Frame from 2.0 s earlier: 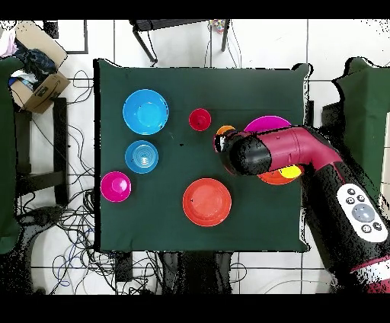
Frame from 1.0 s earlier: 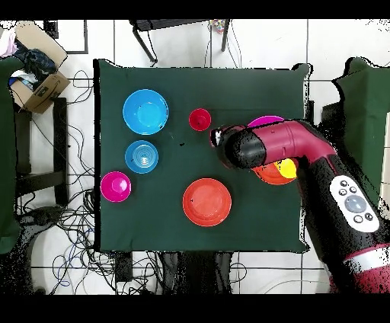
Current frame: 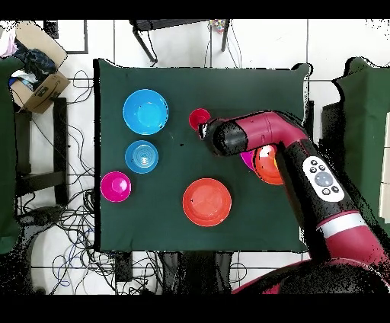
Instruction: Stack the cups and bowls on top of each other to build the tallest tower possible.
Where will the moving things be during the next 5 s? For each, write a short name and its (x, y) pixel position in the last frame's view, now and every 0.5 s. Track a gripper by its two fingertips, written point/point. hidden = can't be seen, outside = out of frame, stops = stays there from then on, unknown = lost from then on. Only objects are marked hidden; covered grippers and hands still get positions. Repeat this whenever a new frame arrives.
small orange cup: hidden hidden hidden hidden hidden hidden (230, 138) (231, 147) hidden hidden hidden
yellow cup: (289, 165) (289, 165) (289, 165) (289, 165) (289, 165) (289, 165) (289, 165) (289, 165) (287, 167) (280, 164) (280, 170)
gripper: (206, 125)/(218, 123) (208, 127)/(220, 125) (215, 126)/(227, 124) (216, 127)/(227, 126) (215, 131)/(227, 130) (218, 136)/(229, 135) (219, 144)/(230, 143) (215, 149)/(226, 148) (222, 145)/(222, 145) stops

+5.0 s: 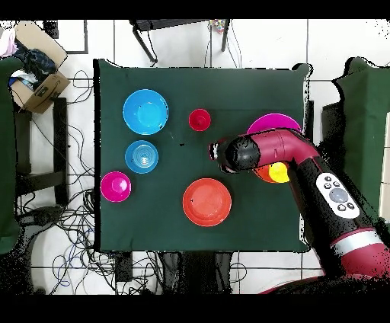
gripper: (222, 147)/(222, 147) (222, 150)/(222, 150) (223, 150)/(223, 150) (224, 151)/(224, 151) (233, 152)/(233, 152) (251, 152)/(251, 152) (259, 151)/(259, 151) (264, 149)/(264, 149) (272, 150)/(272, 150) (278, 145)/(278, 145) (276, 145)/(276, 145)

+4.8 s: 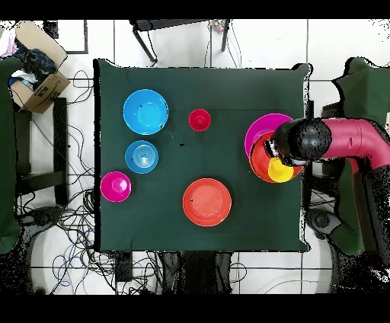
gripper: (278, 146)/(278, 146) (277, 144)/(277, 144) (276, 145)/(276, 145) (278, 144)/(278, 144) (279, 143)/(279, 143) (279, 143)/(279, 143) (279, 143)/(279, 143) (277, 143)/(277, 143) (275, 143)/(275, 143) (268, 143)/(281, 139) (268, 143)/(280, 138)

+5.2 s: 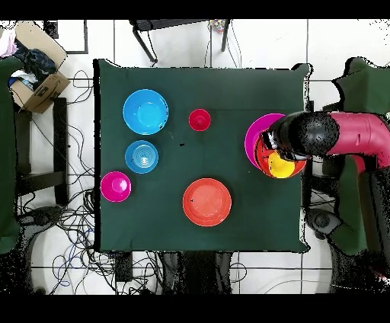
gripper: (270, 137)/(283, 132) (274, 132)/(288, 128) (260, 130)/(273, 125) (236, 138)/(249, 132) (223, 143)/(235, 136) (213, 143)/(225, 136) (210, 149)/(221, 142) (208, 156)/(218, 150) (205, 162)/(215, 156) (202, 165)/(212, 160) (202, 167)/(211, 161)

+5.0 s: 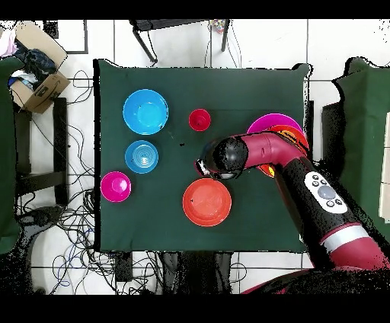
shallow coral bowl: (207, 202) (207, 202) (207, 202) (207, 202) (207, 202) (207, 202) (207, 201) (206, 199) (209, 190) (215, 179) (206, 169)
gripper: (202, 167)/(211, 161) (208, 172)/(218, 166) (219, 177)/(229, 172) (224, 179)/(234, 174) (222, 180)/(231, 175) (220, 181)/(229, 176) (216, 183)/(225, 177) (217, 180)/(217, 180) (227, 178)/(227, 178) (235, 166)/(235, 166) (228, 155)/(228, 155)

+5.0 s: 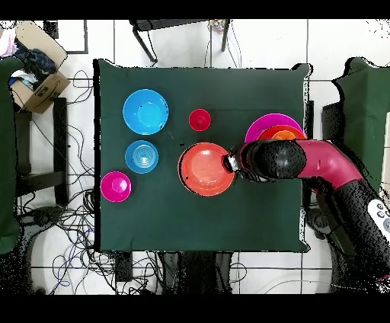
shallow coral bowl: (206, 169) (209, 163) (222, 164) (240, 161) (259, 155) (273, 152) (283, 148) (282, 147) (279, 148) (279, 149) (283, 149)
gripper: (229, 157)/(229, 157) (231, 151)/(231, 151) (246, 155)/(246, 155) (265, 152)/(265, 152) (285, 142)/(285, 142) (297, 136)/(297, 136) (306, 132)/(306, 132) (307, 130)/(307, 130) (302, 132)/(302, 132) (302, 133)/(302, 133) (306, 134)/(306, 134)

